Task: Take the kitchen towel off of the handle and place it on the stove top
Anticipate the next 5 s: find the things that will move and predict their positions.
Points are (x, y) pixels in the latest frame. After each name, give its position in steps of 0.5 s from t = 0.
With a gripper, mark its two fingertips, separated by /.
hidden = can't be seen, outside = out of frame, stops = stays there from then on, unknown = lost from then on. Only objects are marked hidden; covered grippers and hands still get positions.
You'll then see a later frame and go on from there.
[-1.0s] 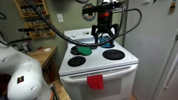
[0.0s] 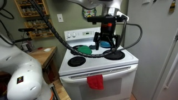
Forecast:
red kitchen towel: (95, 82) (95, 82) (95, 82) (95, 82) (95, 82) (95, 82) (95, 82) (96, 82) (96, 82) (97, 81) (103, 74)
gripper: (111, 55)/(98, 51) (105, 75)/(96, 66) (106, 76)/(98, 67) (108, 87)/(104, 77) (108, 86)/(104, 76) (105, 91)/(105, 82) (101, 90)/(105, 83) (100, 90)/(104, 85) (101, 87)/(103, 85) (105, 81)/(105, 81) (107, 72)/(107, 72)

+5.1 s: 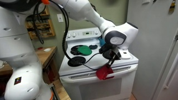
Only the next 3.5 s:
red kitchen towel: (105, 72) (105, 63) (105, 61) (95, 46) (96, 54) (96, 58) stops
gripper: (108, 68)/(108, 68) (107, 55)/(107, 55) (106, 52)/(106, 52) (98, 39)/(98, 39) (99, 48)/(99, 48) (103, 52)/(103, 49) (102, 48)/(100, 42) (103, 46)/(99, 41)

